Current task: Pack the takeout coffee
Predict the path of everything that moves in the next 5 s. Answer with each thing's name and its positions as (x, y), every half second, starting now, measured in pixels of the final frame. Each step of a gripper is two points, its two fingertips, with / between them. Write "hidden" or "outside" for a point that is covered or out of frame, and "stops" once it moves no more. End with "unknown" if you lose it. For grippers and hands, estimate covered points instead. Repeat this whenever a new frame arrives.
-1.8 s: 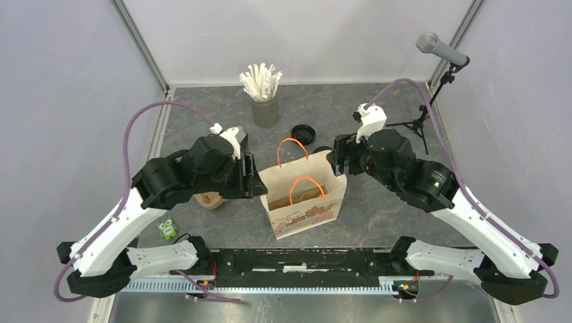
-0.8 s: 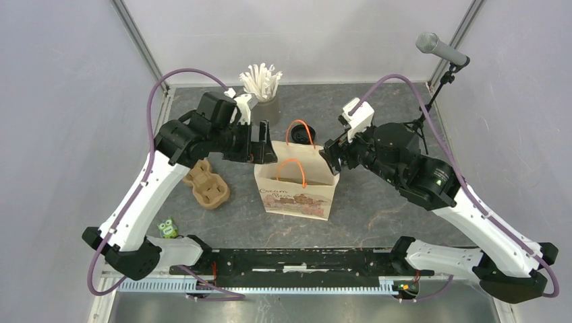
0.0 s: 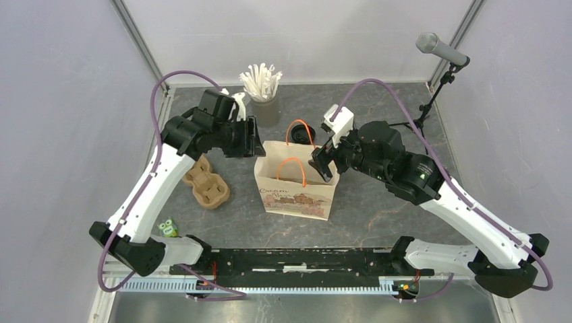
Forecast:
paper bag with orange handles: (297, 180) (297, 179) (291, 177) (286, 181) (281, 182) (274, 180) (275, 182) (275, 183) (275, 182) (276, 177) (278, 171)
brown pulp cup carrier: (297, 189) (297, 187) (293, 184) (292, 186) (287, 187) (276, 178) stops
robot's left gripper: (251, 154)/(265, 154) (263, 150)/(263, 150) (259, 152)/(259, 152) (242, 167)/(258, 171) (243, 170)/(243, 170) (231, 174)/(246, 178) (227, 190)/(245, 192) (229, 196)/(246, 197) (227, 190)/(242, 190) (234, 181)/(243, 181) (245, 177)/(245, 177)
robot's right gripper: (310, 160)/(329, 138) (304, 147)/(324, 124) (294, 131)/(299, 124) (280, 152)/(280, 152) (268, 140)/(268, 140) (269, 159)/(269, 159) (271, 176)/(271, 176) (273, 171)/(273, 171) (273, 159)/(273, 159) (277, 150)/(277, 150) (278, 155)/(291, 133)

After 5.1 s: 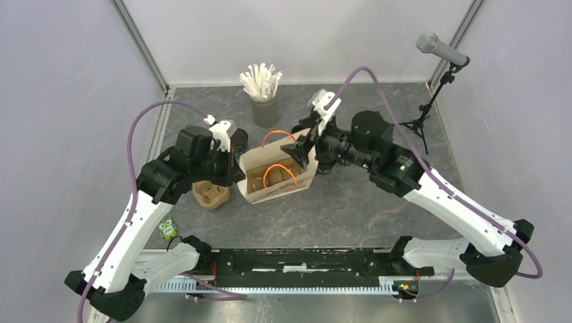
black lidded coffee cup: (326, 158) (326, 158) (326, 158) (326, 158) (326, 158) (326, 158) (326, 158) (326, 158) (328, 152) (336, 131) (341, 119)
robot's right gripper: (282, 144)/(300, 121) (322, 110)/(347, 95) (330, 129)/(350, 121) (315, 147)/(333, 138) (318, 156)/(336, 144) (318, 158)/(336, 146) (317, 157)/(334, 145) (317, 159)/(334, 146) (319, 157)/(336, 145) (334, 139)/(353, 125) (340, 117)/(362, 99)

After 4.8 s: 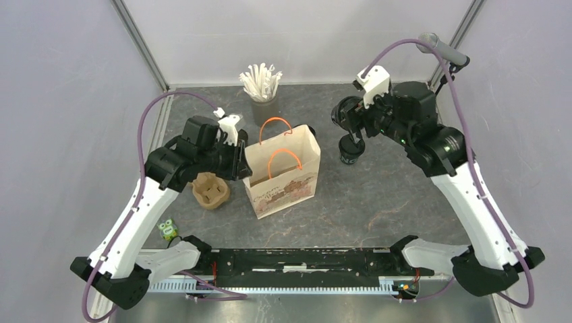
paper bag with orange handles: (282, 172) (284, 171) (286, 170) (287, 170) (293, 174) (294, 175) (293, 176) (295, 180) (294, 187) (294, 193) (292, 196)
brown pulp cup carrier: hidden hidden hidden (286, 175) (296, 180) (299, 181) (299, 182) (295, 184) (294, 187) stops
black lidded coffee cup: (347, 113) (329, 130) (312, 146) (295, 162) (288, 172) (288, 176) (290, 177) (292, 175) (292, 184) (292, 194) (291, 198)
robot's left gripper: (246, 171)/(251, 173) (233, 171)/(243, 171) (238, 171)/(244, 171) (257, 162)/(260, 162) (259, 160)/(265, 161) (256, 159)/(265, 161) (258, 161)/(262, 162) (261, 171)/(261, 171) (262, 169)/(262, 169) (251, 180)/(260, 183) (250, 194)/(258, 196)
robot's right gripper: (344, 121)/(366, 104) (305, 134)/(321, 109) (300, 149)/(312, 122) (297, 170)/(305, 142) (288, 187)/(294, 158) (291, 188)/(297, 159) (292, 190)/(298, 162) (293, 181)/(299, 153) (294, 183)/(294, 155) (293, 208)/(287, 181) (295, 217)/(289, 191)

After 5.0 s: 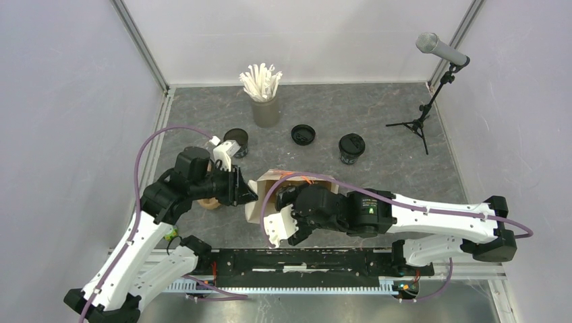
paper bag with orange handles: (292, 196) (291, 195) (294, 194) (296, 189) (297, 185) (299, 182) (299, 181) stops
brown pulp cup carrier: (294, 191) (294, 190) (296, 187) (296, 184) (296, 181) (297, 179) (297, 178) (296, 176) stops
black lidded coffee cup: (290, 198) (291, 192) (294, 187) (296, 186) (298, 184) (298, 182) (297, 180) (298, 176) (300, 170) stops
robot's left gripper: (252, 195)/(257, 197) (256, 198)/(256, 198) (259, 196)/(259, 196) (260, 189)/(260, 189) (258, 186)/(260, 189) (253, 188)/(262, 192) (252, 184)/(263, 189) (260, 184)/(260, 184) (261, 185)/(261, 185) (261, 186)/(261, 186) (263, 189)/(264, 190)
robot's right gripper: (295, 216)/(289, 190) (297, 208)/(290, 183) (298, 203)/(292, 178) (296, 193)/(291, 168) (304, 197)/(299, 173) (302, 198)/(297, 175) (301, 195)/(296, 172) (308, 183)/(302, 161) (307, 180)/(300, 159) (312, 180)/(303, 159) (311, 182)/(301, 162)

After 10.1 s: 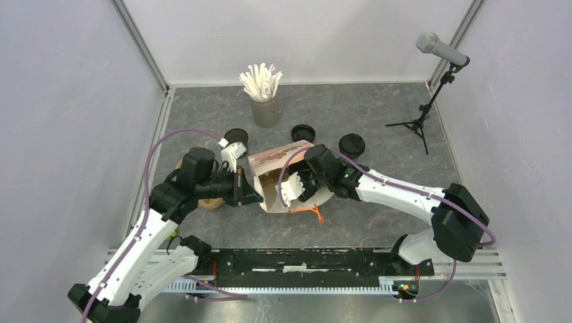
robot's left gripper: (263, 199)/(263, 199) (263, 199)/(263, 199) (264, 199)/(264, 199) (264, 199)/(264, 199) (264, 199)/(264, 199) (265, 198)/(265, 198) (265, 197)/(265, 197) (265, 197)/(265, 197) (265, 195)/(265, 195) (264, 195)/(267, 195) (265, 190)/(273, 191)

